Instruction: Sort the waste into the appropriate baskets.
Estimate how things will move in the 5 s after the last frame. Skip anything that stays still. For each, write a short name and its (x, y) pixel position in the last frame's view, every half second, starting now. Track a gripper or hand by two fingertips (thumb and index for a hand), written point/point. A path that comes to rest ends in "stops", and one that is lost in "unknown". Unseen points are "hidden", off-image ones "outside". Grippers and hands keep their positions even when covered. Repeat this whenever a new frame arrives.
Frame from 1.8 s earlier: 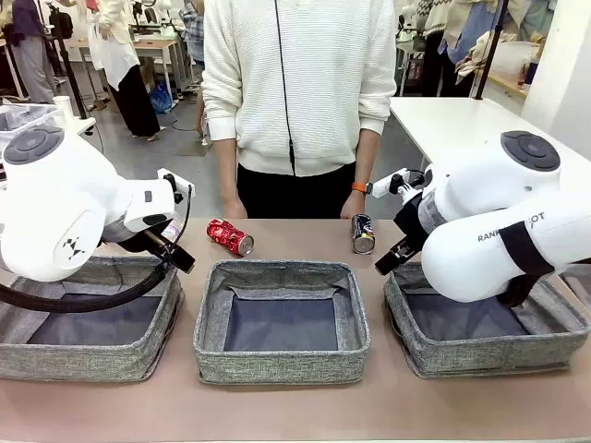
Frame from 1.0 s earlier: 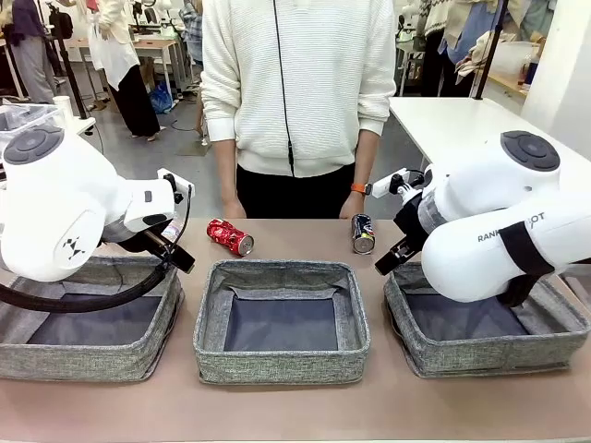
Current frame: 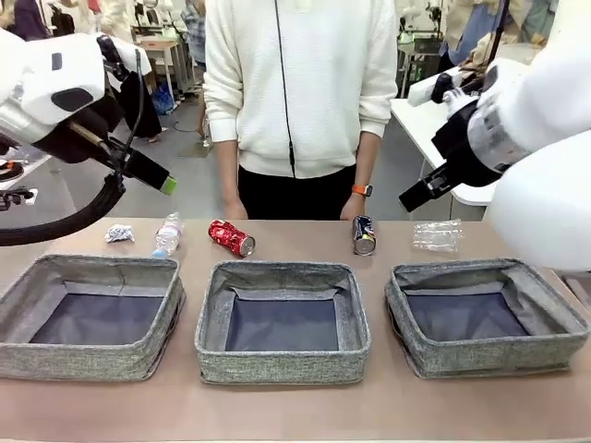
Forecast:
hand on the left: (247, 221)/(239, 231) (244, 221)/(236, 230) (243, 221)/(236, 230) (244, 220)/(236, 229) (248, 218)/(236, 223) (220, 198)/(200, 208) (204, 187)/(178, 199) stops
robot's left gripper: (169, 188)/(130, 166) (183, 211)/(156, 203) outside outside outside outside outside outside (157, 168)/(131, 185) (153, 195)/(122, 194) (163, 220)/(133, 221)
robot's right gripper: (442, 182)/(402, 205) (438, 191)/(399, 202) outside outside outside stops

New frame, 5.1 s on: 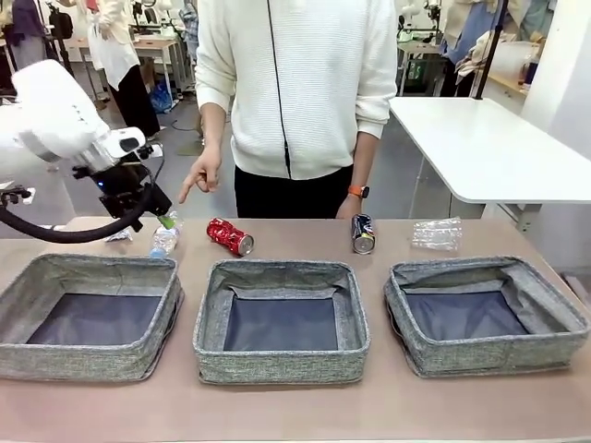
clear plastic bottle with blue cap: (167, 235) (167, 235) (167, 235) (166, 235) (162, 234) (154, 219) (131, 212) (110, 233) (143, 211) (227, 157) (311, 102)
hand on the left: (206, 190)/(180, 202) (207, 191)/(184, 204) (208, 192)/(186, 205) (209, 193)/(186, 205) (209, 191)/(186, 203) (210, 192)/(191, 202) (228, 205)/(217, 213) (239, 219)/(231, 227) (221, 219)/(213, 228) (218, 220)/(211, 229) (216, 221)/(209, 230)
hand on the right: (336, 221)/(344, 230) (337, 221)/(345, 230) (337, 221)/(345, 230) (337, 221)/(345, 230) (338, 221)/(346, 230) (341, 221)/(349, 230) (354, 221)/(361, 231) (354, 221)/(362, 231) (336, 220)/(343, 230) (333, 220)/(340, 229) (330, 220)/(337, 229)
robot's left gripper: (168, 227)/(139, 228) (176, 221)/(147, 224) (181, 228)/(151, 229) (169, 237)/(165, 237) (170, 235)/(159, 234) (163, 233)/(155, 233) (144, 177)/(134, 181) (123, 244)/(112, 243) (142, 223)/(129, 224) (265, 159)/(248, 162) (325, 115)/(309, 118)

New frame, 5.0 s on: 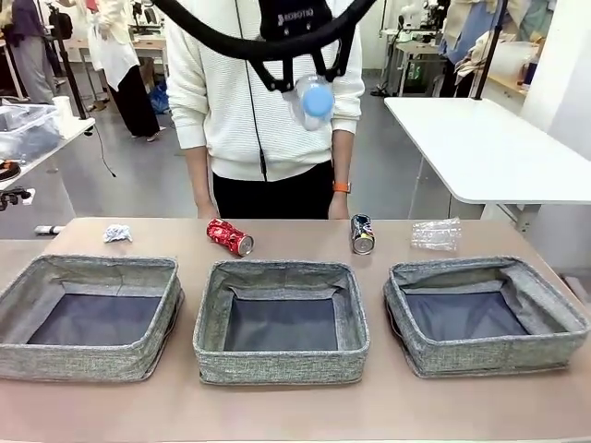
clear plastic bottle with blue cap: (311, 102) (296, 99) (282, 96) (285, 95) (285, 95) (285, 95) (287, 96) (293, 100) (347, 168) (399, 248) (421, 275)
hand on the left: (216, 221)/(209, 230) (219, 220)/(211, 229) (222, 220)/(213, 229) (239, 220)/(230, 229) (244, 221)/(236, 229) stops
hand on the right: (330, 220)/(337, 229) (331, 220)/(338, 229) (331, 221)/(339, 230) (343, 221)/(351, 231) (366, 214)/(379, 225) (391, 206)/(411, 219) (414, 199)/(439, 214) (422, 202)/(452, 217) (427, 203)/(460, 219) stops
robot's left gripper: (325, 115)/(309, 118) (316, 101)/(298, 104) (301, 113)/(284, 114) (304, 112)/(287, 114) (304, 112)/(287, 114) (304, 112)/(287, 114) (304, 112)/(287, 114) (304, 112)/(287, 114) (372, 166)/(355, 168) (418, 259)/(403, 259) (445, 256)/(431, 257)

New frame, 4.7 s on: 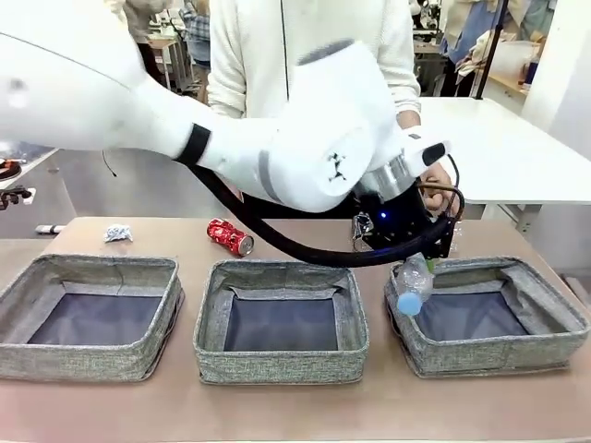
clear plastic bottle with blue cap: (416, 277) (424, 274) (432, 270) (439, 299) (445, 315) (440, 316) stops
hand on the left: (247, 221)/(238, 230) (246, 221)/(238, 230) (246, 221)/(237, 230) (245, 221)/(237, 230) (242, 220)/(235, 229) (231, 219)/(223, 228) (221, 220)/(214, 229) (219, 221)/(212, 230) (229, 221)/(220, 230) (237, 220)/(229, 229) (242, 220)/(234, 229)
hand on the right: (429, 204)/(461, 220) (430, 204)/(461, 220) (430, 204)/(461, 220) (430, 204)/(462, 219) (393, 195)/(417, 208) (340, 200)/(350, 210) (335, 220)/(342, 230) (331, 221)/(339, 231) (334, 221)/(342, 231) (339, 221)/(346, 230) (347, 217)/(354, 225)
robot's left gripper: (436, 268)/(422, 268) (442, 253)/(428, 253) (462, 257)/(418, 258) (462, 256)/(422, 257) (466, 255)/(413, 256) (395, 217)/(339, 226) (217, 155)/(176, 188) (12, 135)/(14, 195) outside outside outside
robot's right gripper: outside outside outside outside outside outside (557, 207)/(564, 160) (527, 203)/(530, 152) (532, 186)/(541, 129) stops

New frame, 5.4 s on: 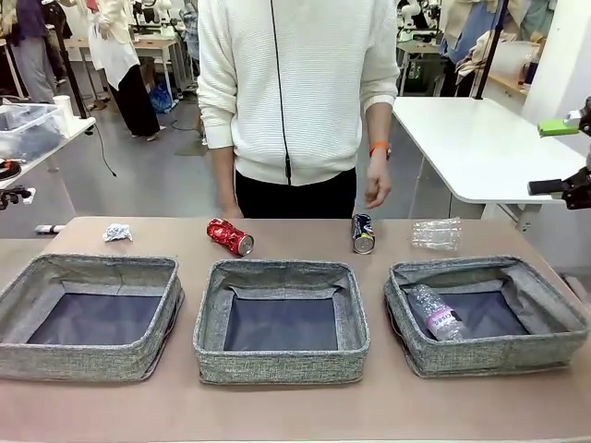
hand on the right: (367, 200)/(368, 208) (398, 179)/(422, 196) (402, 179)/(428, 195) (402, 180)/(428, 197) (403, 181)/(428, 197) (403, 181)/(429, 198) (402, 181)/(429, 198) (402, 181)/(429, 198) (402, 182)/(430, 198) (402, 182)/(428, 198) (398, 183)/(424, 201)
robot's right gripper: (529, 188)/(537, 131) (529, 188)/(537, 131) (528, 189)/(535, 134) (497, 220)/(470, 208) (515, 219)/(489, 227) (497, 223)/(492, 242) (482, 210)/(491, 234) (467, 198)/(474, 221) (451, 208)/(457, 229) (441, 225)/(448, 243) (436, 230)/(442, 247)

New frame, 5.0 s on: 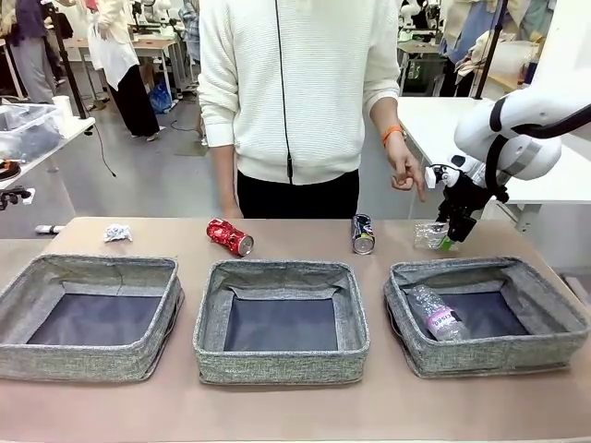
crushed clear plastic cup: (438, 236) (438, 237) (440, 235) (444, 231) (452, 216) (467, 143) (372, 196) (382, 189) (360, 176) (343, 169) (331, 166)
hand on the left: (242, 220)/(235, 229) (242, 220)/(235, 229) (241, 220)/(233, 229) (239, 220)/(231, 229) (234, 220)/(225, 229) (220, 219)/(211, 228) (216, 219)/(209, 228) (220, 219)/(212, 228) (240, 219)/(232, 229) (245, 219)/(236, 229) (238, 219)/(230, 228)
hand on the right: (398, 183)/(424, 201) (397, 183)/(423, 202) (397, 183)/(423, 202) (394, 183)/(419, 200) (385, 186)/(401, 192) (340, 218)/(347, 226) (334, 218)/(342, 227) (339, 219)/(346, 228) (349, 221)/(356, 230) (349, 221)/(356, 231) (342, 221)/(350, 231)
robot's right gripper: (436, 230)/(442, 247) (436, 243)/(436, 243) (436, 236)/(438, 243) (440, 238)/(440, 239) (448, 220)/(448, 220) (451, 148)/(450, 148) (363, 198)/(363, 198) (369, 194)/(369, 194) (364, 190)/(363, 190) (307, 166)/(306, 166) (305, 165)/(304, 165)

